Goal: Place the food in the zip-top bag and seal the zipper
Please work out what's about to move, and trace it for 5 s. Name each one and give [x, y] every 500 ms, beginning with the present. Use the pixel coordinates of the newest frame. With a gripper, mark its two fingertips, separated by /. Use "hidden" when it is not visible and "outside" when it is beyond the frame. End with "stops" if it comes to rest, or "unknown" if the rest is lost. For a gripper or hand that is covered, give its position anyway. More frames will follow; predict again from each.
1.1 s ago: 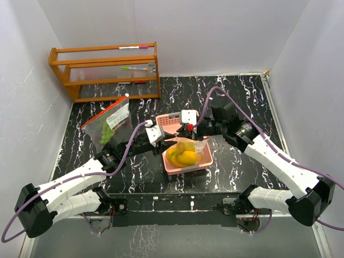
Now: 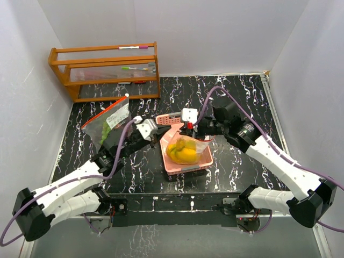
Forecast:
zip-top bag with yellow fruit: [187, 148] [188, 149] [188, 150] [188, 150] [187, 150] [179, 145] [171, 141] [166, 135] [161, 127] [154, 120] [158, 119]
robot's left gripper: [171, 126]/[172, 126] [174, 135]/[176, 141] [178, 132]/[182, 147] [182, 132]/[185, 141] [183, 135]/[184, 136] [176, 129]/[176, 129] [172, 126]/[172, 126] [158, 112]/[158, 113] [147, 104]/[147, 104] [137, 98]/[138, 98] [141, 91]/[142, 91]
robot's right gripper: [179, 133]/[179, 130] [181, 132]/[181, 129] [179, 136]/[179, 133] [179, 137]/[179, 134] [179, 137]/[179, 134] [180, 129]/[180, 126] [186, 125]/[186, 122] [190, 122]/[191, 119] [196, 122]/[197, 120] [199, 124]/[207, 114] [195, 125]/[214, 115]

